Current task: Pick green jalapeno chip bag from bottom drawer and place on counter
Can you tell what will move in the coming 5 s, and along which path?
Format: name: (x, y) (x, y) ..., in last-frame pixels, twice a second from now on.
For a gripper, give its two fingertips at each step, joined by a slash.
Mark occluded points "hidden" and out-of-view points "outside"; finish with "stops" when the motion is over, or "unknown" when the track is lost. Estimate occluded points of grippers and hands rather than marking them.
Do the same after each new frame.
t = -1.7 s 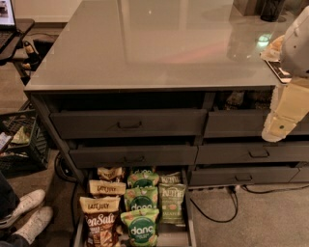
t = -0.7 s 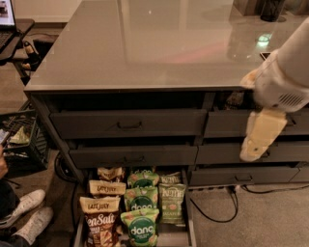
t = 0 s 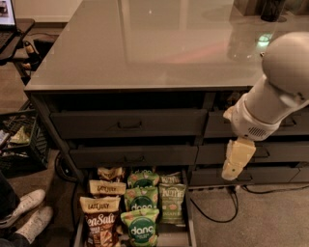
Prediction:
robot gripper: (226, 178)/(224, 116) (226, 178)/(223, 117) (218, 186)/(216, 129) (211, 195)/(207, 144) (208, 199)/(205, 151) (204, 202)/(201, 157) (200, 206)/(196, 163) (196, 209)/(193, 168) (194, 210)/(191, 171) (189, 213)/(188, 175) (185, 213)/(184, 178)

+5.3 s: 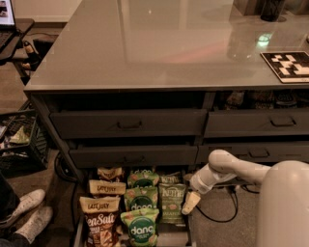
green jalapeno chip bag: (172, 205) (172, 205) (172, 205) (172, 205) (172, 205) (172, 205) (171, 207) (171, 209) (170, 211) (170, 211) (171, 205)
robot gripper: (184, 213)/(183, 178) (180, 209)/(179, 176) (177, 205)/(176, 175) (176, 204)/(174, 176) (175, 205)/(174, 179) (176, 206)/(174, 183) (175, 204)/(174, 187) (175, 201)/(174, 191) (174, 197)/(174, 194) stops

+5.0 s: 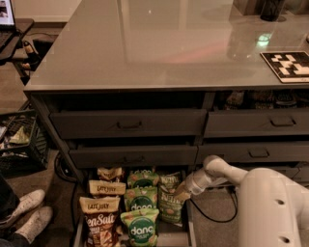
green jalapeno chip bag: (171, 205) (171, 201) (170, 199) (169, 197) (169, 194) (169, 192) (169, 189) (169, 182) (169, 167) (169, 159) (168, 152)
robot gripper: (175, 198)/(174, 194) (174, 196)/(173, 192) (173, 194)/(172, 190) (172, 192)/(171, 188) (171, 186)/(170, 183) (171, 182)/(170, 178) (170, 180)/(169, 177) (171, 173)/(170, 169) (172, 158)/(171, 153) (171, 150)/(171, 145) (171, 142)/(170, 137)

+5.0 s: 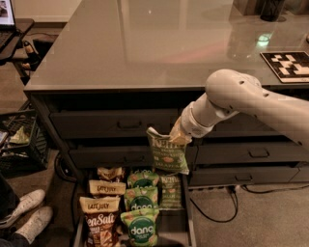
green jalapeno chip bag: (168, 152) (172, 136) (175, 120) (178, 104) (179, 87) (181, 71) (181, 54) (170, 44) (161, 44) (151, 49) (141, 54)
robot gripper: (171, 142)/(170, 137) (174, 124)/(174, 119) (178, 107)/(177, 102) (181, 90)/(180, 84) (183, 72)/(183, 66) (185, 54)/(185, 48) (184, 34)/(184, 28) (174, 23)/(174, 17) (164, 24)/(164, 18) (155, 32)/(154, 27) (146, 40)/(145, 35)

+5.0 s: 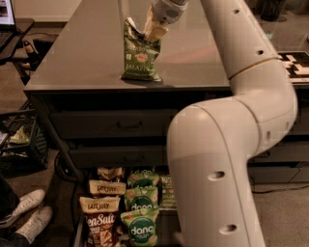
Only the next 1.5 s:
robot gripper: (146, 40)/(145, 35) (145, 40)/(144, 35) (145, 40)/(144, 35) (152, 53)/(144, 17)

